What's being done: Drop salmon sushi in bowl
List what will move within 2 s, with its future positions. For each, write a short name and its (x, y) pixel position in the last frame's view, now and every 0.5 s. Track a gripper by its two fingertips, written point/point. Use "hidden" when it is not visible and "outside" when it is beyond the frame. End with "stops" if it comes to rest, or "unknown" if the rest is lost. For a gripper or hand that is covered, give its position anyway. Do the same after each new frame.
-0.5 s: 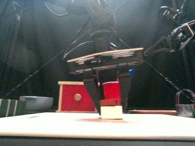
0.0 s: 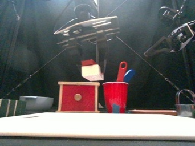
toy salmon sushi: (92, 71) (63, 58) (40, 68) (32, 86) (30, 96)
robot's left gripper: (82, 71)/(103, 66) (60, 54)/(76, 50) (33, 69)/(47, 65) (26, 86)/(39, 81) (24, 95)/(38, 92)
robot's right gripper: (148, 52)/(148, 52) (148, 50)/(148, 51) (146, 44)/(146, 44) stops

